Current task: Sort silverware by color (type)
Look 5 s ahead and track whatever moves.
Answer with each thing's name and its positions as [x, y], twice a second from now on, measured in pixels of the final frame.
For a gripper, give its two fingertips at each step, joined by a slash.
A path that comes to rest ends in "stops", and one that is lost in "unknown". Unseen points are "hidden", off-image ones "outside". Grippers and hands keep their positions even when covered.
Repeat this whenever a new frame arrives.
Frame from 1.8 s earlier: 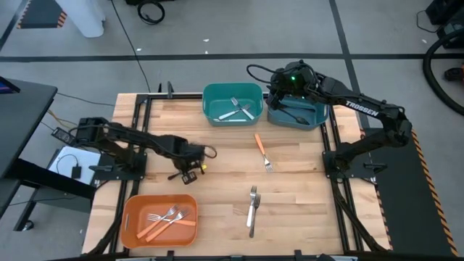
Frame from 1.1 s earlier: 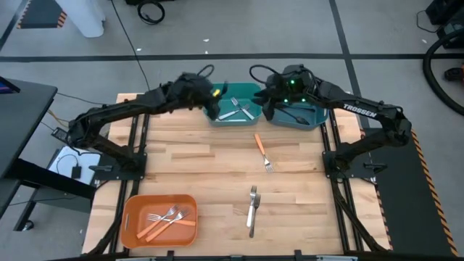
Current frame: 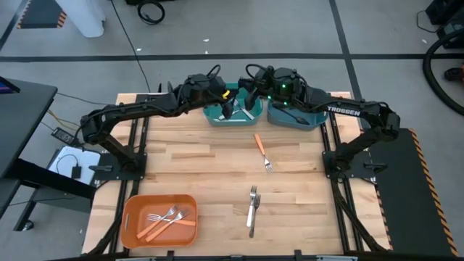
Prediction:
black fork: [238, 106] [268, 107] [297, 107] stops
robot's left gripper: [238, 91]/[239, 91] [234, 82]/[237, 86] [233, 80]/[236, 84] [232, 82]/[235, 86] [237, 95]/[240, 100] [245, 114]/[247, 118] [255, 143]/[257, 146] [253, 185]/[256, 188] [253, 185]/[256, 188] [249, 179]/[252, 181] [250, 179]/[252, 182]
robot's right gripper: [240, 80]/[240, 80] [266, 81]/[266, 81] [292, 96]/[292, 95] [293, 100]/[294, 97] [291, 102]/[294, 100] [284, 113]/[286, 111] [290, 116]/[292, 114] stops

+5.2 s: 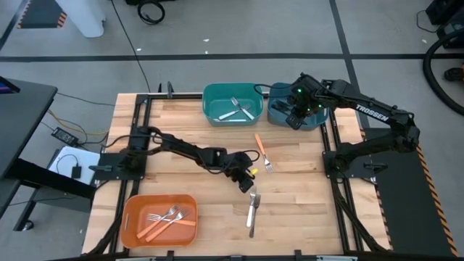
white-handled fork: [251, 207] [251, 207] [251, 207] [251, 211] [252, 208] [256, 195] [257, 154] [245, 106] [234, 100] [234, 107] [235, 107]
robot's left gripper: [251, 182]/[253, 184] [252, 182]/[254, 185] [256, 186]/[258, 188] [255, 192]/[256, 192] [256, 189]/[256, 189] [260, 176]/[260, 176] [258, 136]/[258, 136] [235, 83]/[235, 83] [224, 83]/[224, 84] [227, 84]/[229, 85] [230, 87]/[231, 89]
robot's right gripper: [290, 116]/[292, 113] [290, 115]/[292, 113] [290, 117]/[292, 114] [290, 120]/[292, 118] [290, 120]/[292, 117] [290, 120]/[292, 118] [288, 118]/[290, 115] [285, 112]/[287, 110] [284, 108]/[287, 106] [283, 108]/[285, 107] [271, 120]/[274, 118]

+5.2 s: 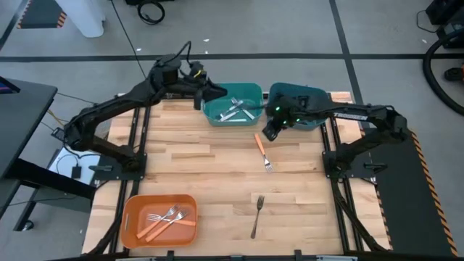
orange-handled fork: [263, 153] [263, 153] [263, 154] [262, 155] [256, 149] [248, 130] [247, 117] [245, 119] [245, 116] [242, 115] [233, 126]
robot's left gripper: [227, 91]/[227, 94] [226, 128]/[225, 130] [223, 140]/[224, 143] [223, 139]/[223, 143] [222, 140]/[222, 143] [229, 125]/[230, 128] [237, 109]/[239, 111] [239, 114]/[241, 116] [241, 111]/[243, 113] [240, 106]/[242, 108] [241, 110]/[242, 112]
robot's right gripper: [266, 128]/[269, 125] [264, 153]/[267, 148] [261, 156]/[265, 153] [261, 157]/[264, 155] [255, 157]/[256, 157] [252, 120]/[253, 119] [244, 118]/[245, 117] [246, 116]/[247, 115] [244, 117]/[245, 115] [241, 121]/[242, 119] [238, 127]/[242, 122]

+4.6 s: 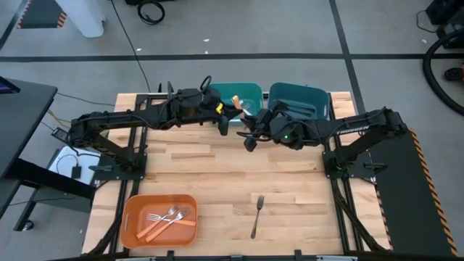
orange-handled fork: [241, 115] [230, 130] [203, 168] [172, 211] stops
robot's left gripper: [241, 106]/[242, 108] [236, 117]/[237, 119] [192, 190]/[191, 192] [169, 211]/[169, 214] [176, 218]/[177, 222] [222, 193]/[224, 196] [233, 168]/[234, 171] [233, 169]/[234, 173] [232, 169]/[233, 173] [232, 167]/[233, 171] [232, 160]/[234, 164]
robot's right gripper: [241, 121]/[242, 119] [240, 129]/[244, 123] [255, 130]/[258, 124] [254, 134]/[256, 128] [254, 150]/[255, 144] [267, 188]/[263, 182] [260, 196]/[259, 191] [263, 197]/[263, 193] [261, 198]/[261, 194] [261, 201]/[261, 198] [263, 199]/[263, 199]

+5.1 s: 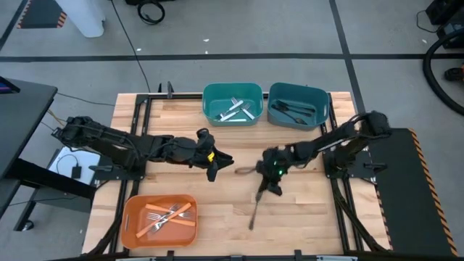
dark metal fork: [256, 208] [274, 158] [292, 109] [289, 113] stops
robot's left gripper: [232, 158]/[234, 161] [233, 144]/[235, 147] [231, 127]/[234, 131] [212, 101]/[215, 105] [193, 102]/[196, 106] [179, 118]/[181, 122] [181, 128]/[183, 132] stops
robot's right gripper: [260, 193]/[260, 193] [273, 123]/[273, 123] [303, 95]/[303, 95] [301, 105]/[303, 104] [292, 88]/[295, 88] [308, 56]/[311, 55] [306, 58]/[309, 56] [294, 72]/[296, 69] [290, 100]/[292, 96] [293, 108]/[296, 104] [291, 116]/[293, 113]

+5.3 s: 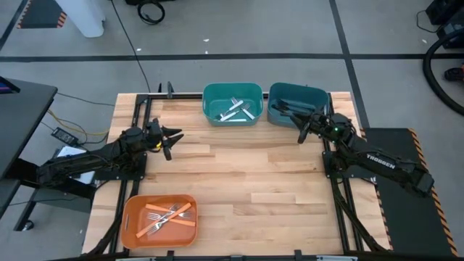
robot's left gripper: [182, 130]/[184, 134] [182, 130]/[184, 134] [181, 133]/[183, 137] [180, 137]/[181, 142] stops
robot's right gripper: [290, 116]/[293, 113] [290, 117]/[292, 114] [293, 120]/[294, 116] [297, 134]/[297, 129] [298, 140]/[297, 135] stops

